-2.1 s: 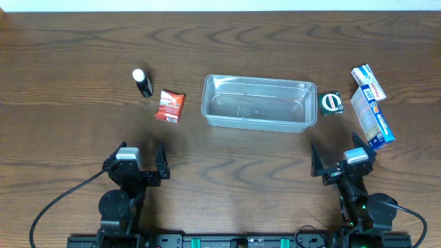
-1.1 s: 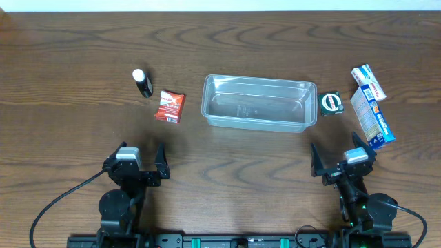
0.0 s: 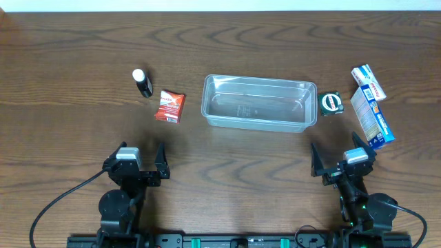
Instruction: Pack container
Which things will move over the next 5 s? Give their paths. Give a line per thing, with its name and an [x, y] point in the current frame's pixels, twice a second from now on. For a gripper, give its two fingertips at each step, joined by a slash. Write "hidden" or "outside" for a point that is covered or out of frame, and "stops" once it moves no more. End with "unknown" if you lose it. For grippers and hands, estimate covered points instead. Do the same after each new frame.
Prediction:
robot's right gripper: [312, 144]/[350, 134] [312, 144]/[350, 134] [312, 144]/[349, 134] [334, 117]/[377, 109] [313, 94]/[343, 96] [281, 129]/[313, 127] [295, 133]/[295, 133] [294, 140]/[294, 140] [297, 134]/[297, 134] [301, 132]/[301, 132] [301, 126]/[301, 126]

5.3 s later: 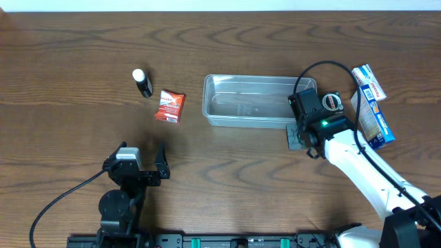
blue KoolFever box: [373, 117] [373, 117] [373, 117] [373, 117] [373, 117] [373, 117] [373, 117] [373, 118] [380, 109] [337, 81] [309, 81]
robot's right gripper: [301, 138]/[301, 138] [350, 115]/[350, 115] [408, 118]/[408, 118] [394, 106]/[400, 106] [370, 107]/[407, 105] [357, 115]/[390, 112] [368, 115]/[382, 114] [372, 115]/[378, 114] [379, 106]/[384, 106] [341, 76]/[346, 74] [288, 80]/[291, 75]

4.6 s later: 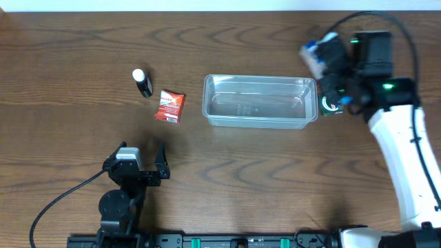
blue KoolFever box: [325, 74] [304, 83] [282, 92] [273, 101] [280, 106] [280, 106] [279, 108] [278, 114] [278, 114] [278, 113] [277, 110]
robot's right gripper: [321, 75]/[325, 72] [286, 79]/[289, 76] [270, 88]/[272, 82] [269, 95]/[271, 88] [272, 97]/[275, 88] [279, 84]/[279, 84] [286, 100]/[286, 100] [276, 117]/[276, 117] [270, 104]/[270, 104] [284, 120]/[284, 120] [281, 104]/[281, 104]

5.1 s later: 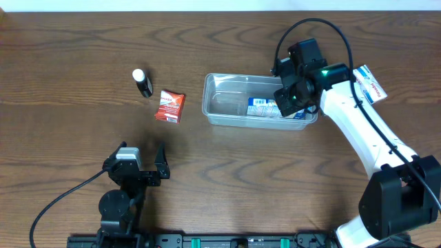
clear plastic container: [260, 101] [260, 101] [260, 101] [260, 101] [261, 107] [263, 111] [263, 111] [263, 111] [263, 111] [263, 111] [265, 109]
blue KoolFever box: [277, 110] [278, 115] [278, 115] [278, 115] [278, 122] [278, 127] [278, 127] [278, 127] [279, 125] [280, 122] [282, 117]
robot's right gripper: [283, 103]/[283, 103] [280, 99]/[287, 96] [289, 116]/[289, 116] [283, 105]/[283, 105] [287, 114]/[287, 114] [289, 111]/[289, 111] [285, 111]/[295, 103] [270, 128]/[277, 115] [271, 126]/[277, 114] [277, 125]/[284, 113] [283, 118]/[288, 111]

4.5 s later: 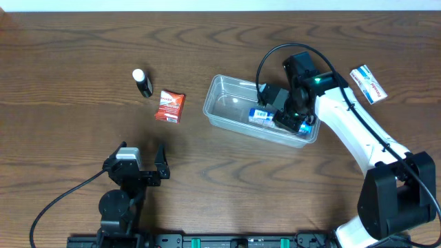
clear plastic container: [263, 111] [265, 109] [268, 107] [270, 103] [270, 98] [270, 97] [269, 95] [268, 96] [266, 99] stops
blue KoolFever box: [280, 122] [282, 117] [285, 112] [286, 106] [284, 100] [283, 98] [283, 105] [281, 108] [278, 110] stops
robot's right gripper: [277, 125]/[284, 113] [283, 118]/[288, 111] [287, 115]/[290, 112] [290, 100]/[291, 98] [286, 98]/[287, 96] [286, 95]/[286, 94] [286, 103]/[289, 97] [271, 117]/[279, 100] [271, 110]/[276, 104] [264, 93]/[264, 93] [296, 90]/[296, 90]

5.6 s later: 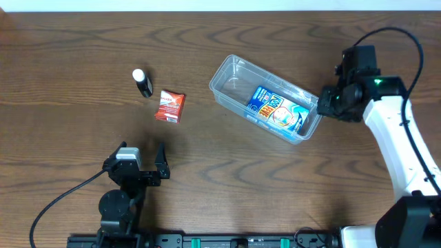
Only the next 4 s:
clear plastic container: [265, 99] [265, 99] [265, 99] [264, 108] [264, 103] stops
robot's right gripper: [318, 107]/[331, 111] [315, 114]/[323, 118] [317, 116]/[320, 117] [319, 112]/[319, 113] [320, 101]/[320, 101] [318, 91]/[324, 92] [322, 90]/[322, 90] [315, 88]/[315, 88] [302, 87]/[302, 87]

